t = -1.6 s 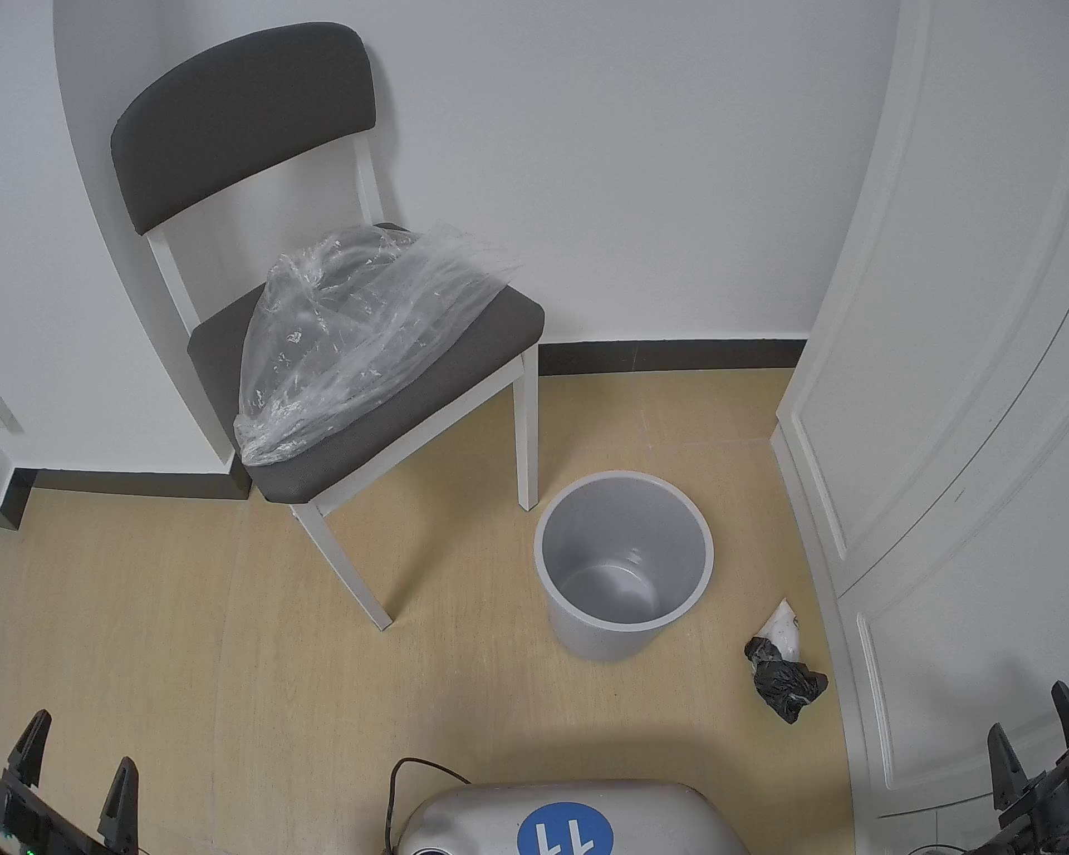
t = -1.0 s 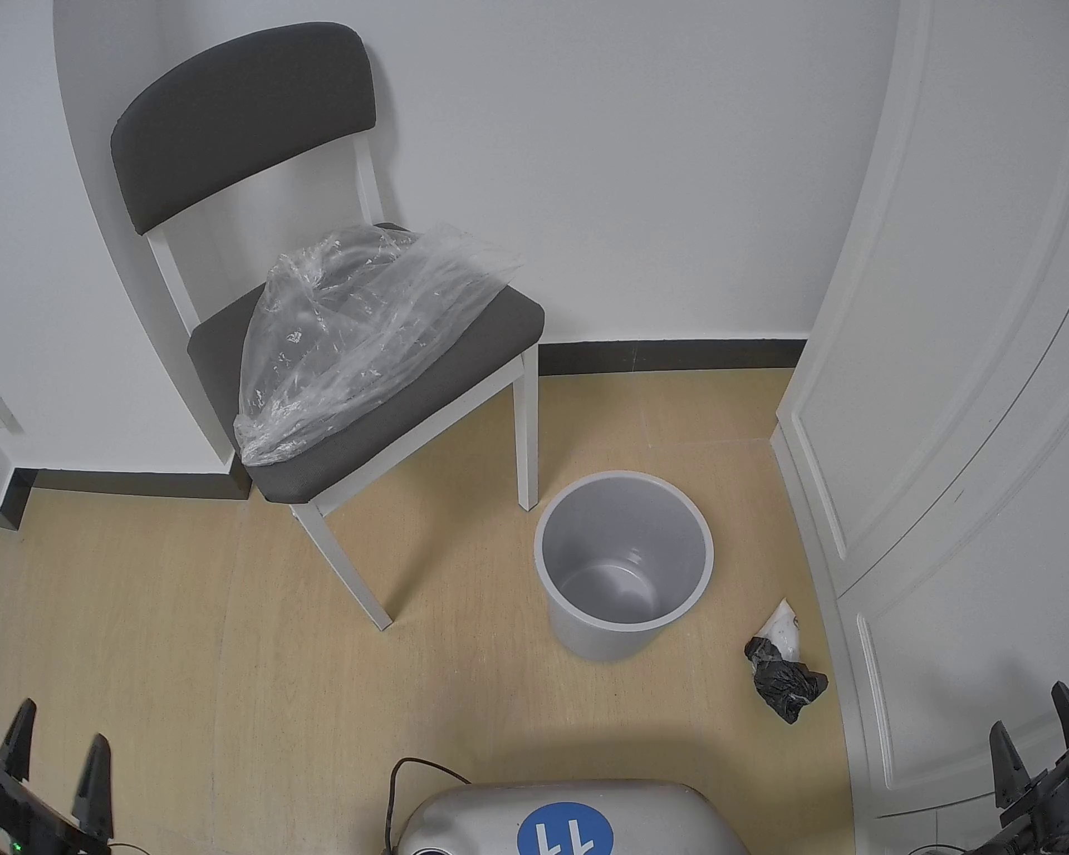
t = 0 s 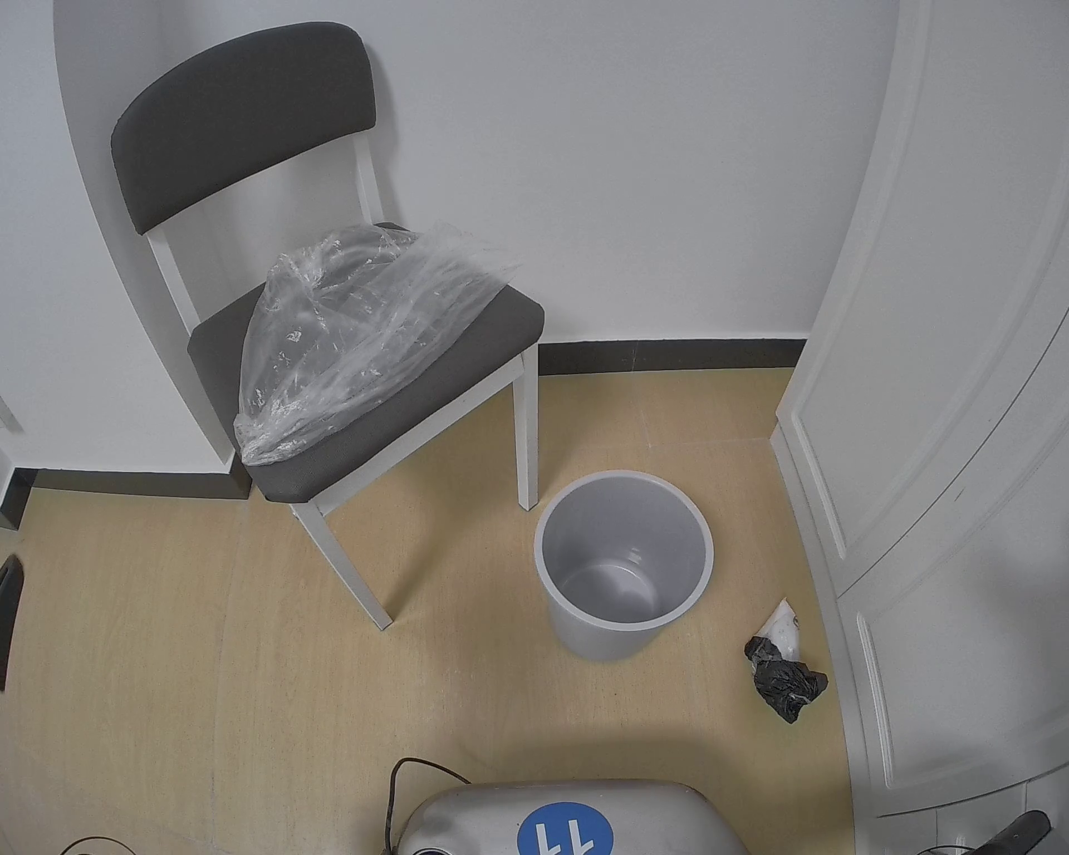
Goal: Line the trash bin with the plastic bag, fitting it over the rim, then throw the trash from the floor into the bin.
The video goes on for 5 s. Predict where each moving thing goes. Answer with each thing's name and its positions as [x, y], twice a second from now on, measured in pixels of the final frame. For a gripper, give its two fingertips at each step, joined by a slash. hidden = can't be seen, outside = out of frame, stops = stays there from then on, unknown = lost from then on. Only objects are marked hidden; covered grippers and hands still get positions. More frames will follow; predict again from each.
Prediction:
clear plastic bag: [357, 337] [357, 337] [357, 337] [358, 337] [358, 335] [358, 330] [354, 313] [348, 305] [351, 307] stops
robot's left gripper: outside/[17, 562] [72, 433]/[159, 484] [177, 402]/[260, 457] [213, 391]/[289, 437] [234, 385]/[305, 431] [226, 369]/[296, 414] [197, 307]/[268, 349] [189, 293]/[261, 333] [222, 307]/[295, 352] [272, 293]/[343, 339] [303, 297]/[371, 343]
robot's right gripper: outside [1026, 375]/outside [976, 408]/[1034, 418] [979, 413]/[1037, 421] [996, 400]/[1050, 409] [1003, 391]/[1056, 402] [1012, 381]/[1064, 396] [1012, 380]/[1064, 395] [1013, 379]/[1065, 394] stops

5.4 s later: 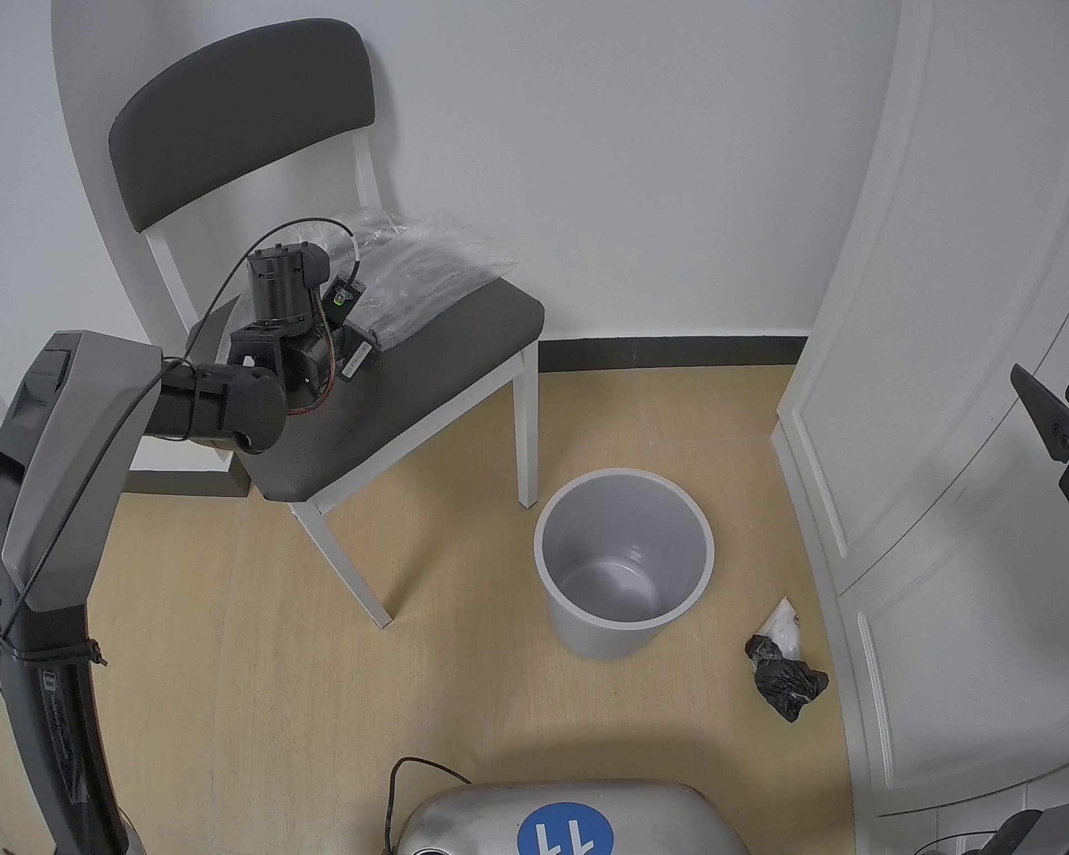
clear plastic bag: [359, 302] [351, 297] [351, 299] [386, 313] [500, 322] [618, 316] [641, 270] [621, 233] [640, 204] [715, 179] [744, 182]
robot's left gripper: [302, 292]/[368, 337] [279, 279]/[344, 321] [311, 292]/[315, 294] [395, 227]/[400, 229] [554, 103]/[562, 103] [593, 66]/[601, 65] [597, 10]/[605, 9] outside outside outside outside
robot's right gripper: [1016, 371]/[1068, 390] [1017, 371]/[1068, 389] [1017, 369]/[1068, 387] [965, 335]/[1023, 367] [848, 401]/[929, 417] [742, 526]/[837, 517] [711, 565]/[809, 548] [677, 567]/[772, 563] [640, 496]/[719, 536] [671, 398]/[733, 468] [721, 328]/[767, 413]

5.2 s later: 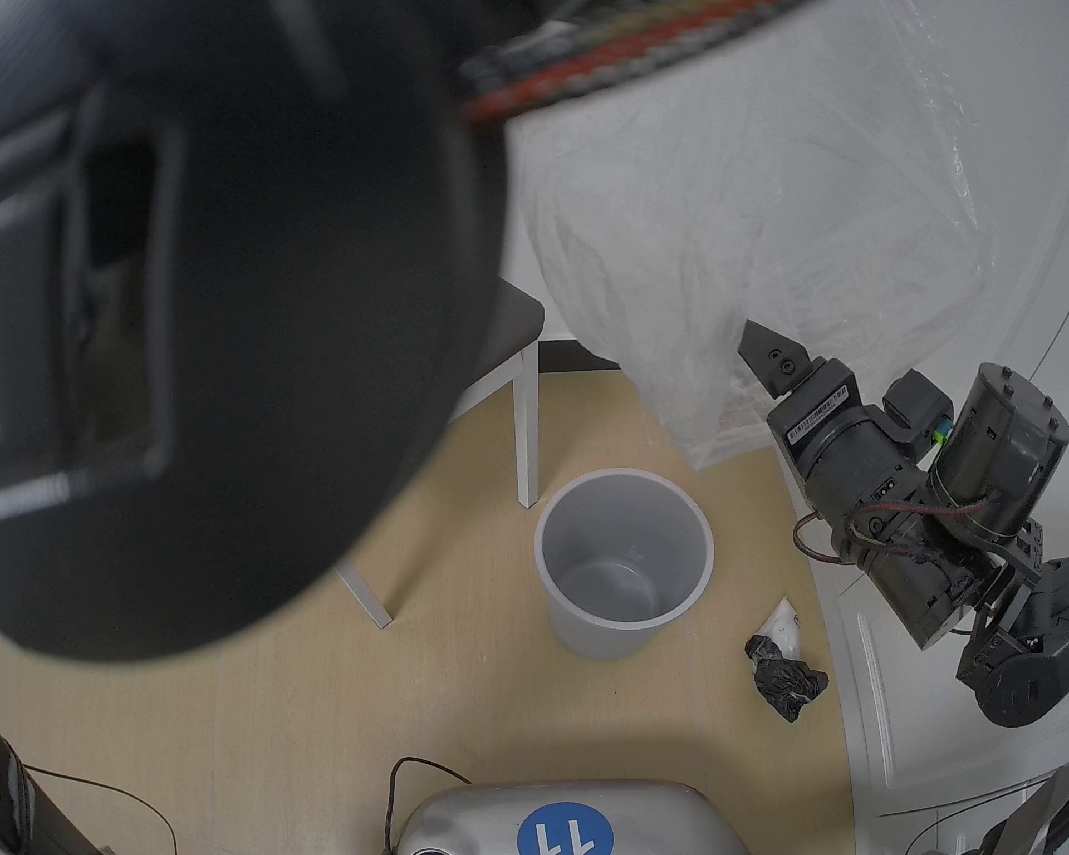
clear plastic bag: [755, 184] [710, 205] [711, 206] [715, 208] [700, 211] [668, 210] [670, 199] [669, 204] [660, 211] [666, 209] [671, 205]
robot's right gripper: [725, 323]/[771, 410] [714, 353]/[763, 432] [701, 414]/[755, 475] [732, 389]/[775, 458] [732, 415]/[774, 477] [736, 422]/[779, 481] [734, 415]/[776, 476] [740, 398]/[778, 463] [731, 409]/[771, 472] [713, 423]/[755, 483] [718, 413]/[755, 470]

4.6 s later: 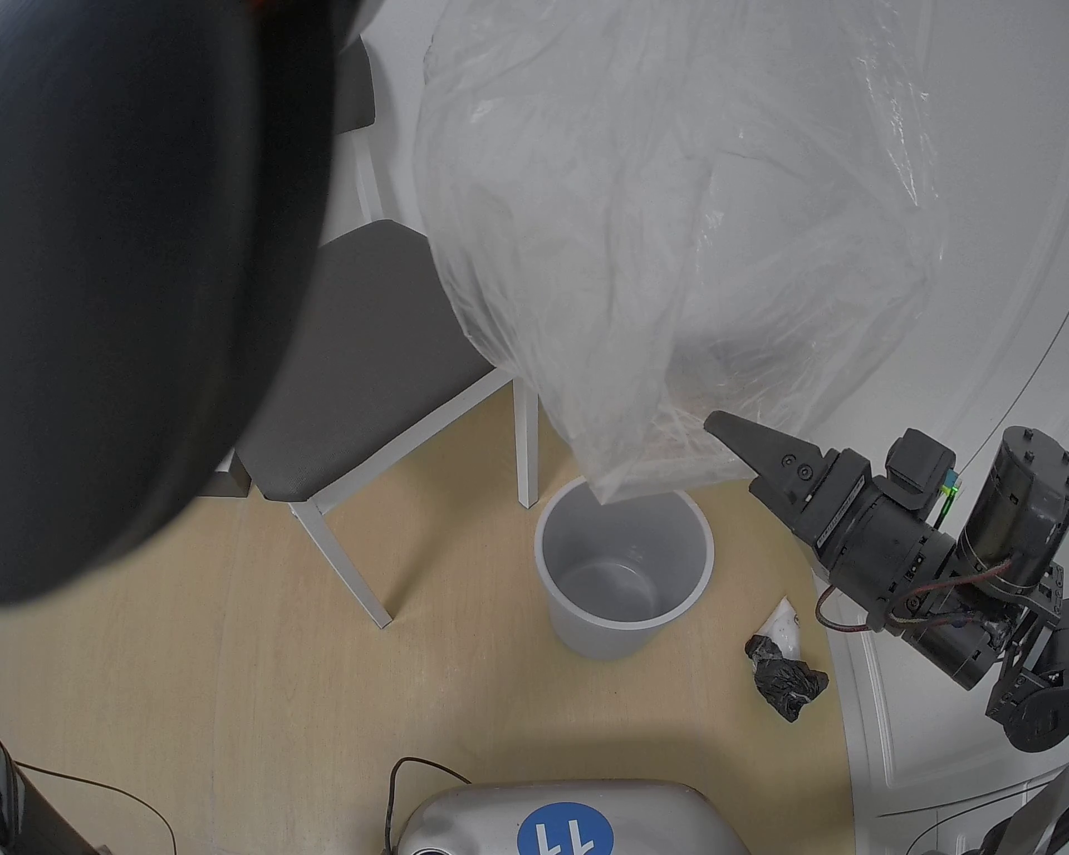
clear plastic bag: [668, 209] [671, 204] [680, 209] [698, 243] [735, 389] [643, 443] [633, 423] [618, 418] [612, 417] [649, 383] [659, 426]
robot's left gripper: outside outside outside outside [573, 214]/[582, 213] [392, 321]/[398, 319] [360, 313]/[366, 311] [342, 323]/[348, 322] [325, 314]/[330, 313] [396, 264]/[402, 263] [524, 346]/[531, 347]
robot's right gripper: [712, 423]/[755, 483] [731, 409]/[752, 449] [753, 409]/[754, 413] [809, 372]/[810, 375] [873, 421]/[876, 424] [898, 448]/[902, 447] [901, 454]/[904, 453] [889, 465]/[893, 464] [888, 464]/[892, 464] [883, 366]/[887, 366] [794, 416]/[798, 415]

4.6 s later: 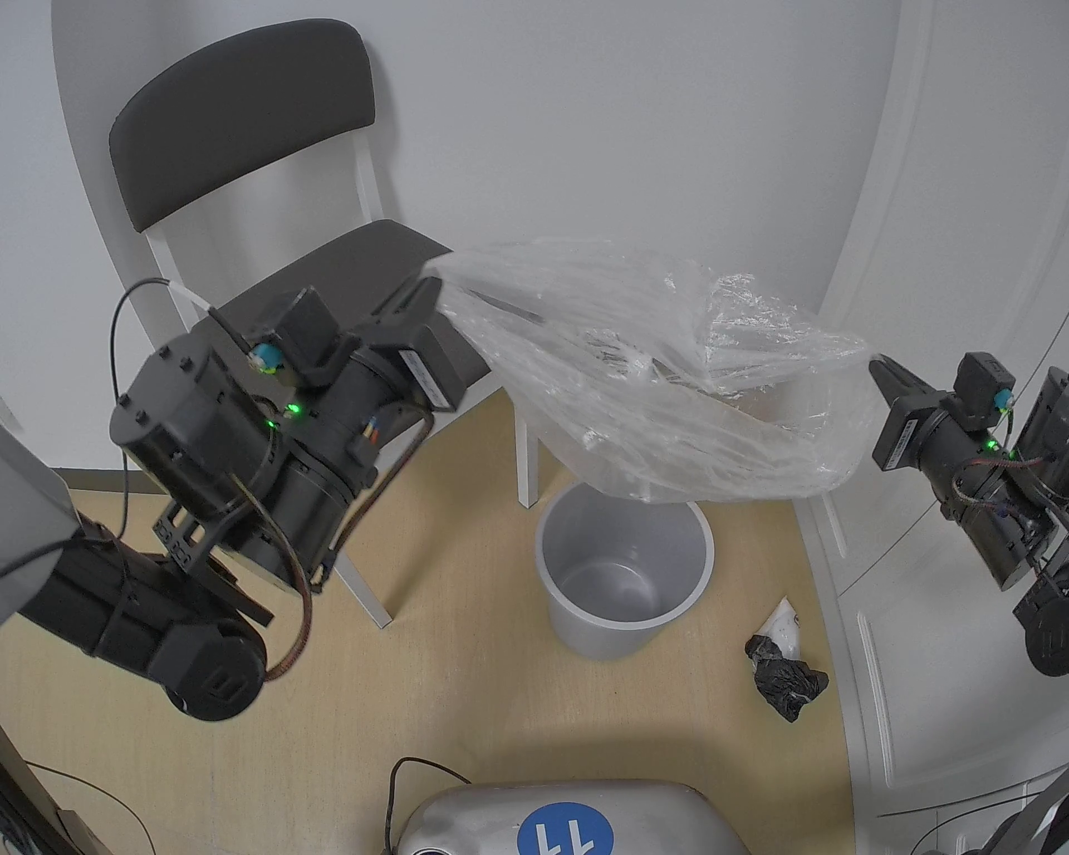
clear plastic bag: [658, 374] [659, 439] [661, 505] [648, 527] [624, 519] [621, 517] [621, 527] [624, 544] [627, 551] [623, 552] [621, 559]
robot's left gripper: [432, 283]/[438, 282] [539, 356]/[545, 356] [566, 394]/[572, 394] [553, 431]/[558, 430] [511, 438]/[515, 437] [503, 446]/[507, 446] [502, 463]/[506, 462] [512, 500]/[517, 500] [495, 515]/[499, 515] [479, 527]/[483, 527] [463, 544]/[467, 545]
robot's right gripper: [872, 363]/[876, 363] [783, 423]/[787, 422] [725, 454]/[729, 453] [697, 461]/[701, 461] [683, 451]/[686, 452] [684, 458]/[687, 459] [687, 463]/[690, 464] [686, 487]/[689, 488] [703, 494]/[706, 494] [724, 519]/[728, 519] [745, 534]/[748, 534]

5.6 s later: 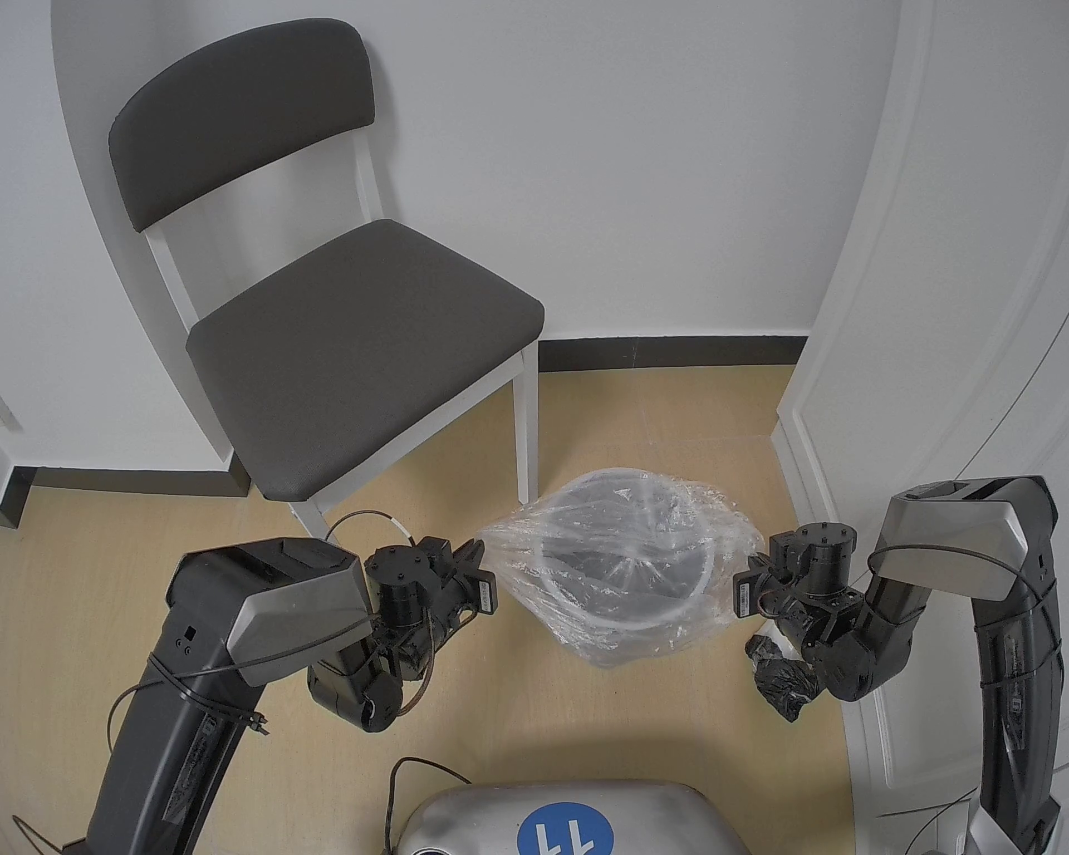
robot's left gripper: [475, 546]/[479, 547] [467, 556]/[471, 556] [457, 564]/[460, 565] [468, 544]/[472, 545] [467, 546]/[471, 547] [462, 544]/[466, 545] [462, 567]/[466, 568] [428, 561]/[498, 591] [423, 551]/[494, 588] stops
robot's right gripper: [753, 558]/[756, 557] [759, 579]/[762, 578] [762, 597]/[765, 596] [760, 572]/[763, 570] [754, 581]/[782, 568] [750, 590]/[810, 562] [718, 533]/[785, 537] [630, 529]/[708, 534] [635, 581]/[712, 574] [629, 646]/[705, 620] [627, 658]/[703, 629]

